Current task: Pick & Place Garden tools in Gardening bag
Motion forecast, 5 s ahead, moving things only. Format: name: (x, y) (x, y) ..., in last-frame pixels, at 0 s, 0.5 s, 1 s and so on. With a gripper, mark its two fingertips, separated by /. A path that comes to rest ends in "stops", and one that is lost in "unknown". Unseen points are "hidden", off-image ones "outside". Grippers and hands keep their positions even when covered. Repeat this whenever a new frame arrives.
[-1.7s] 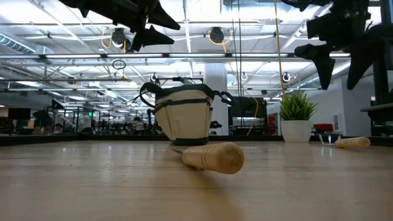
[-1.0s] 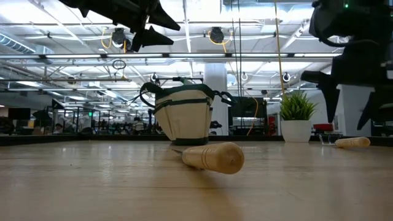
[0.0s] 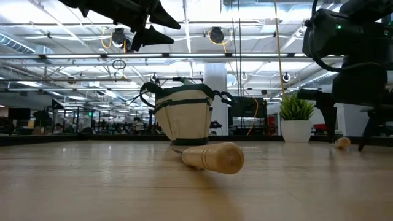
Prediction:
wooden-handled hand rake: (341, 143) (323, 130) (305, 118) (255, 48) (235, 5) hidden hidden hidden hidden hidden hidden
robot's left gripper: (174, 42)/(180, 28) (174, 42)/(180, 28) (174, 42)/(180, 28) (175, 41)/(180, 28) (176, 40)/(178, 26) (177, 38)/(177, 23) (177, 37)/(177, 23) (177, 37)/(177, 23) (178, 35)/(178, 20) (178, 35)/(178, 20) (169, 31)/(167, 16)
robot's right gripper: (356, 153)/(329, 146) (335, 150)/(328, 148) (292, 118)/(287, 116) (235, 31)/(234, 33) outside outside outside outside outside outside outside

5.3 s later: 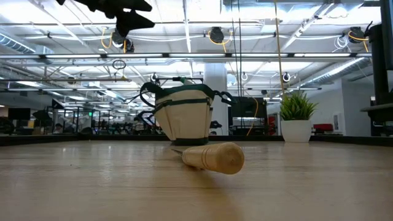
wooden-handled hand rake: hidden (191, 12) (182, 54) (182, 68) (181, 82) hidden hidden hidden hidden hidden hidden
robot's left gripper: (155, 26)/(151, 11) (140, 34)/(136, 19) (129, 44)/(124, 29) (128, 49)/(125, 34) (128, 50)/(125, 36) (128, 50)/(125, 36) (128, 49)/(125, 35) (128, 49)/(125, 34) (124, 54)/(120, 40) stops
robot's right gripper: outside outside (183, 39)/(185, 41) (184, 58)/(187, 60) (182, 68)/(184, 70) (176, 67)/(180, 70) (173, 67)/(180, 72) (170, 64)/(180, 71) (177, 16)/(185, 22) outside/(225, 7) outside/(292, 16)

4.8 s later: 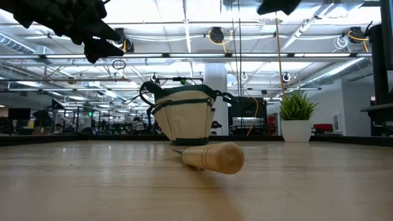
wooden-handled wide trowel: hidden hidden hidden hidden hidden hidden hidden (384, 122) (288, 84) (217, 40) (186, 8)
robot's right gripper: outside/(256, 13) outside/(349, 27) outside outside outside outside outside (387, 143)/(379, 142) (244, 65)/(245, 68) (198, 11)/(200, 16) outside

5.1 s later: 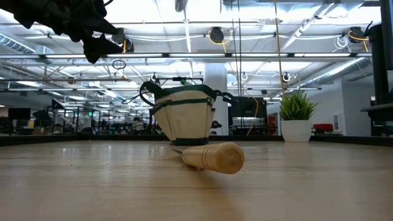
wooden-handled wide trowel: (181, 2) hidden hidden hidden hidden hidden hidden (200, 34) (169, 29) (144, 19) (144, 22)
robot's left gripper: (124, 51)/(118, 34) (124, 51)/(118, 34) (123, 51)/(118, 34) (123, 51)/(118, 34) (123, 52)/(118, 34) (123, 52)/(119, 34) (123, 52)/(119, 34) (130, 42)/(126, 22) (129, 42)/(124, 19) (147, 24)/outside (165, 27)/outside
robot's right gripper: outside outside outside outside outside outside outside (206, 12)/(209, 16) (168, 7)/(170, 14) outside/(157, 5) (155, 1)/(157, 8)

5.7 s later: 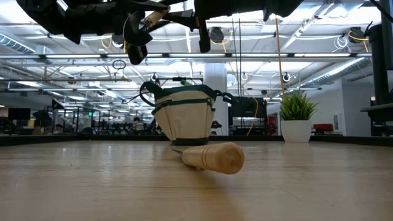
wooden-handled wide trowel: (144, 25) (141, 28) (108, 9) hidden hidden (193, 39) (199, 74) (201, 91) (201, 100) hidden hidden
robot's left gripper: (170, 23)/(167, 9) (168, 19)/(167, 11) (153, 14)/(150, 5) outside outside (195, 27)/(197, 23) (204, 59)/(206, 56) (208, 77)/(210, 75) (207, 87)/(209, 85) (204, 82)/(210, 74) (191, 27)/(191, 9)
robot's right gripper: (156, 6)/(157, 12) (155, 1)/(158, 16) (167, 2)/(172, 17) (194, 30)/(199, 40) (222, 58)/(225, 65) (251, 46)/(251, 52) (262, 32)/(261, 39) (261, 33)/(260, 40) (258, 30)/(257, 37) stops

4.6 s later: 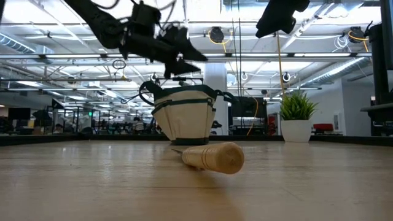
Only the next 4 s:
robot's left gripper: (202, 72)/(208, 63) (185, 19)/outside (160, 7)/outside outside (196, 0)/outside (198, 35)/(228, 4) (184, 105)/(225, 81) (177, 129)/(218, 108) (173, 178)/(221, 157)
robot's right gripper: (257, 29)/(257, 37) (258, 29)/(257, 37) (259, 30)/(257, 37) (281, 6)/(275, 15) (317, 12)/(309, 22) (326, 19)/(317, 29) stops

